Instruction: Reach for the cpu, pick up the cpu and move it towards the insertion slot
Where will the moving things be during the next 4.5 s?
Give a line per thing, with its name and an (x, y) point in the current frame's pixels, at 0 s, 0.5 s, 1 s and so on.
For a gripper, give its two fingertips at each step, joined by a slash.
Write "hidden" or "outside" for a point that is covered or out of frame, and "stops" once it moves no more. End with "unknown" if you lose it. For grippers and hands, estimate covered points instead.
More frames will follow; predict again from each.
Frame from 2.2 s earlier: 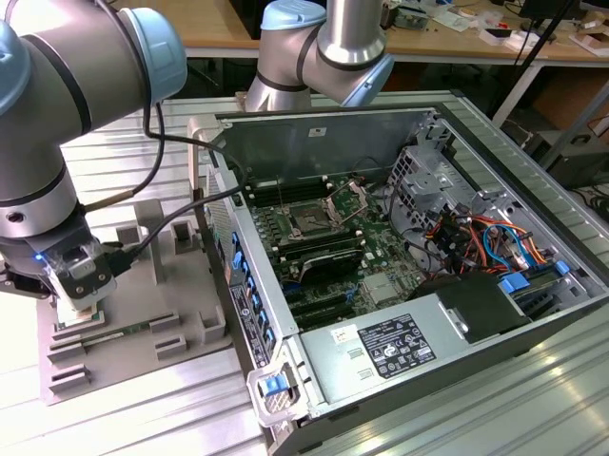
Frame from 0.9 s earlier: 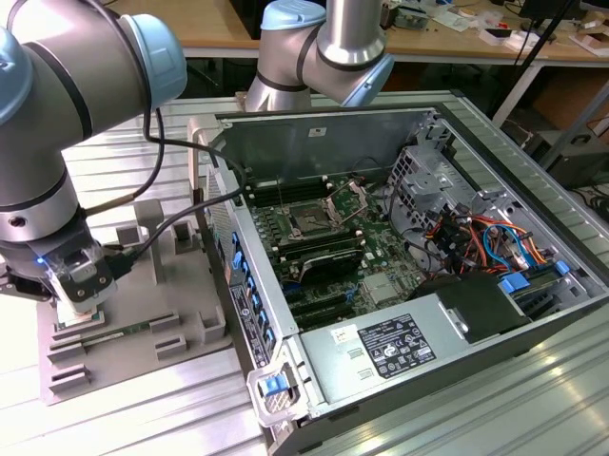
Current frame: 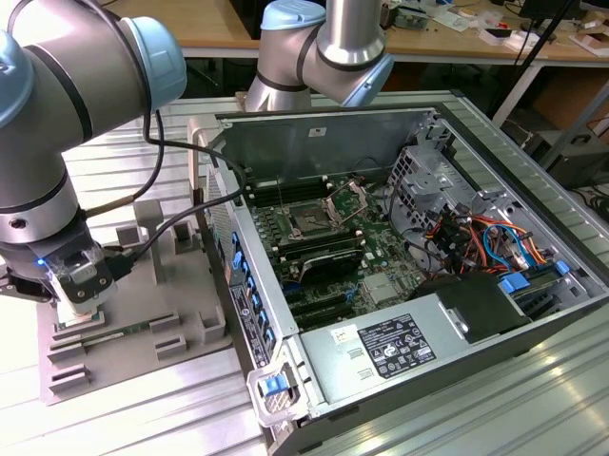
gripper: (81, 303)/(80, 304) (81, 304)/(80, 304) (81, 305)/(80, 305) (81, 304)/(80, 305) (75, 295)/(75, 296) (77, 300)/(76, 300) (77, 300)/(76, 300) (78, 300)/(75, 301) (87, 298)/(66, 303) (99, 294)/(52, 304)

